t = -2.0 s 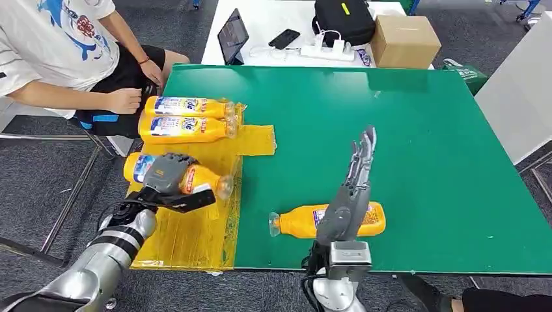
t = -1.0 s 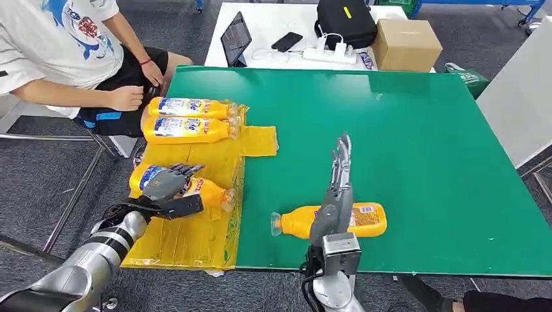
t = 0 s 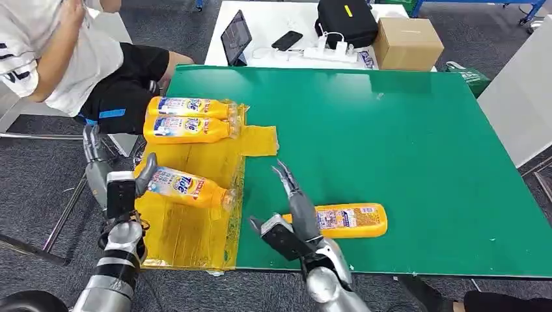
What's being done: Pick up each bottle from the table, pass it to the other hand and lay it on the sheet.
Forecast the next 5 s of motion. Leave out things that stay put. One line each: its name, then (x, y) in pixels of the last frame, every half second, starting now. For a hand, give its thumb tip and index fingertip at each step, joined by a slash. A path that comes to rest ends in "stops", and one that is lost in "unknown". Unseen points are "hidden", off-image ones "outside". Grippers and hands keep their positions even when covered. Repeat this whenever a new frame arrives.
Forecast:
orange detergent bottle: (181, 187) (181, 187) (181, 187) (181, 187) (179, 188) (178, 188) (177, 182) (176, 160) (179, 154) stops
orange detergent bottle: (330, 221) (330, 221) (330, 219) (328, 210) (325, 201) (321, 190) (316, 157) (345, 142) (347, 145) (278, 173) (230, 206)
left robot hand: (153, 154)/(95, 126) (154, 178)/(93, 147) (168, 183)/(115, 148) (178, 182)/(128, 148) (185, 181)/(138, 147) (192, 183)/(146, 148) (203, 193)/(161, 158) (210, 198)/(179, 164) (226, 215)/(232, 183) (231, 226)/(238, 195) (231, 228)/(240, 193)
right robot hand: (251, 220)/(273, 167) (310, 234)/(319, 192) (330, 230)/(336, 193) (339, 222)/(350, 187) (340, 217)/(352, 188) (335, 213)/(348, 185) (328, 200)/(348, 162) (344, 188)/(380, 153) (342, 192)/(387, 161) (288, 217)/(317, 179) (248, 246)/(267, 203)
human hand on the left: (76, 2)/(84, 3) outside outside outside (69, 1)/(89, 0) (87, 44)/(102, 50) (141, 142)/(138, 157) (134, 142)/(134, 158) (124, 131)/(121, 149) (123, 103)/(128, 123) (126, 101)/(126, 125)
human hand on the right: outside outside (131, 3)/(139, 1) (135, 3)/(143, 1) (131, 2)/(140, 0) outside outside (134, 39)/(143, 39) (146, 50)/(162, 45) (149, 69)/(167, 66) (141, 80)/(160, 78)

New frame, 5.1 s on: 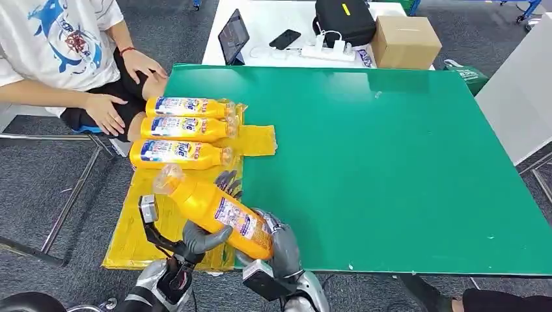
orange detergent bottle: (218, 215) (215, 219) (214, 220) (214, 217) (213, 212) (195, 204) (178, 195) (161, 188) (164, 199) (168, 202) (172, 205)
left robot hand: (230, 228)/(241, 191) (229, 234)/(239, 198) (229, 233)/(239, 204) (229, 228)/(237, 203) (228, 221)/(233, 198) (204, 215)/(213, 188) (180, 210)/(192, 179) (158, 205)/(173, 171) (165, 219)/(182, 184) (179, 229)/(194, 189) (193, 239)/(205, 195)
right robot hand: (238, 253)/(255, 210) (233, 258)/(248, 213) (233, 258)/(250, 208) (238, 251)/(257, 200) (249, 240)/(270, 191) (307, 213)/(330, 176) (364, 185)/(389, 160) (419, 160)/(446, 146) (427, 162)/(455, 149) (406, 165)/(428, 151) (385, 168)/(402, 152)
human hand on the left: (127, 102)/(125, 127) (132, 99)/(131, 121) (139, 105)/(133, 130) (138, 111)/(130, 137) (135, 116)/(126, 142) (136, 115)/(127, 141) stops
human hand on the right: (139, 82)/(157, 81) (149, 81)/(164, 81) (157, 84)/(165, 87) (163, 81)/(170, 82) (168, 75)/(177, 73) (169, 72)/(179, 71) (171, 69)/(182, 70) (172, 66)/(184, 68) (174, 66)/(186, 68) stops

